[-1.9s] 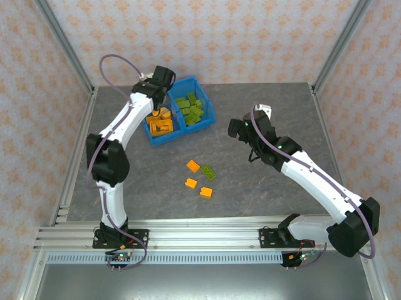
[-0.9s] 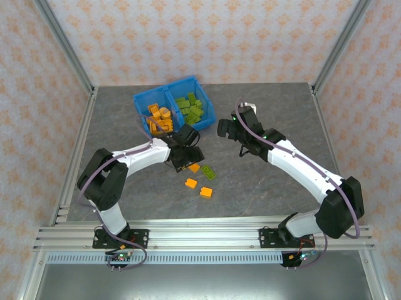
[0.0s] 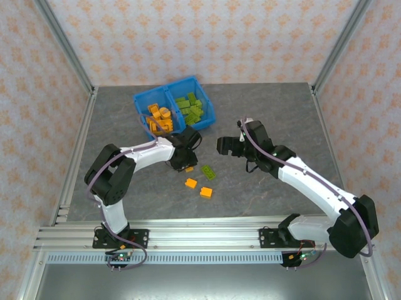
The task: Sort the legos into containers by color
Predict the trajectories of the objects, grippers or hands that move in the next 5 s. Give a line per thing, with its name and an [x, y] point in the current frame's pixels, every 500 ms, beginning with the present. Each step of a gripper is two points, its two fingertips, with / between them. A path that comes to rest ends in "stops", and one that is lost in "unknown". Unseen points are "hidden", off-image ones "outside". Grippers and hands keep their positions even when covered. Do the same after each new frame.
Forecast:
small orange lego brick: [188, 166] hidden hidden [162, 105] [161, 105] [161, 105] [161, 105] hidden hidden hidden [161, 105]
small orange lego brick: [191, 183] [191, 183] [191, 183] [191, 183] [191, 183] hidden hidden hidden hidden hidden [148, 114]
robot's left gripper: [185, 167]/[191, 164] [161, 118]/[167, 116] [156, 104]/[161, 102] [154, 98]/[164, 94] [154, 112]/[166, 107] [180, 174]/[196, 176] [182, 182]/[198, 188] [187, 182]/[195, 185] [174, 128]/[184, 130] [157, 100]/[165, 100] [141, 100]/[155, 99]
robot's right gripper: [221, 142]/[242, 142] [220, 143]/[241, 143] [223, 142]/[244, 142] [227, 141]/[248, 142] [223, 141]/[244, 142] [219, 139]/[240, 141] [220, 139]/[241, 141] [220, 138]/[241, 140] [220, 138]/[241, 140] [226, 135]/[247, 138] [229, 134]/[251, 137]

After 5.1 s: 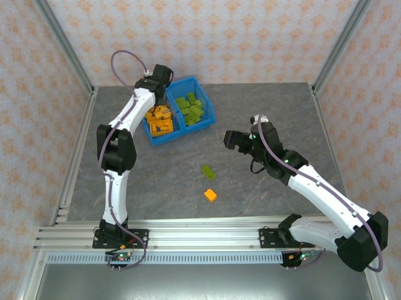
small orange lego brick: [211, 195] [211, 195] [211, 195] hidden hidden hidden hidden hidden [158, 123] stops
robot's left gripper: [143, 100]/[156, 99] [165, 112]/[180, 110] [199, 178]/[215, 182] [199, 190]/[216, 203] [208, 192]/[216, 199] [200, 163]/[209, 167] [163, 109]/[173, 110] [151, 116]/[164, 116] [147, 102]/[164, 100] [150, 124]/[171, 124] [148, 136]/[170, 141]
robot's right gripper: [229, 134]/[251, 137] [230, 134]/[252, 139] [228, 133]/[250, 138] [230, 131]/[252, 136] [231, 131]/[253, 137] [231, 131]/[253, 137] [224, 135]/[245, 138] [223, 137]/[244, 139] [219, 140]/[241, 141] [197, 168]/[215, 160] [206, 174]/[212, 170]

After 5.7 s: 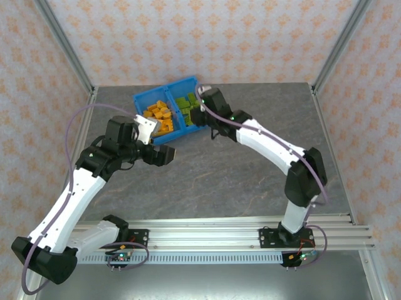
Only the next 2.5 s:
robot's left gripper: [154, 141]/[174, 150] [134, 137]/[158, 144] [132, 136]/[157, 143] [114, 138]/[140, 132] [113, 141]/[137, 137] [115, 144]/[137, 140]
robot's right gripper: [194, 114]/[200, 113] [185, 89]/[190, 89] [183, 95]/[193, 94] [200, 87]/[213, 85] [252, 123]/[276, 125] [278, 140]/[300, 146]

